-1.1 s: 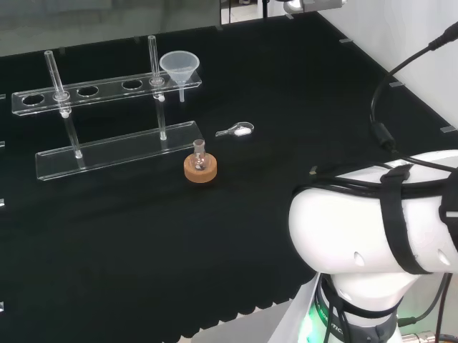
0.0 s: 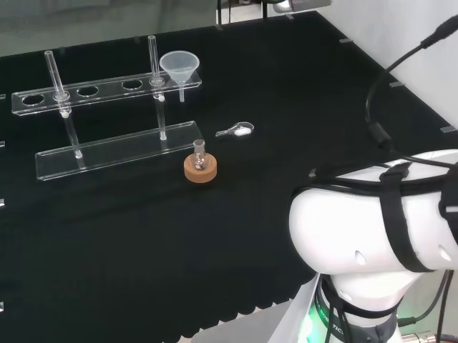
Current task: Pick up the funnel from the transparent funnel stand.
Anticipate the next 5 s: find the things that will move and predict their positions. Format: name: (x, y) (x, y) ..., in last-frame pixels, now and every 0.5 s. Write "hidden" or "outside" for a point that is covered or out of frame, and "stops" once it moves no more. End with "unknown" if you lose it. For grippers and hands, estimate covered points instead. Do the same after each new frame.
robot's hand: outside outside outside outside (179, 13) (170, 31) (169, 45) (167, 54) (166, 61) (170, 65) (175, 67)

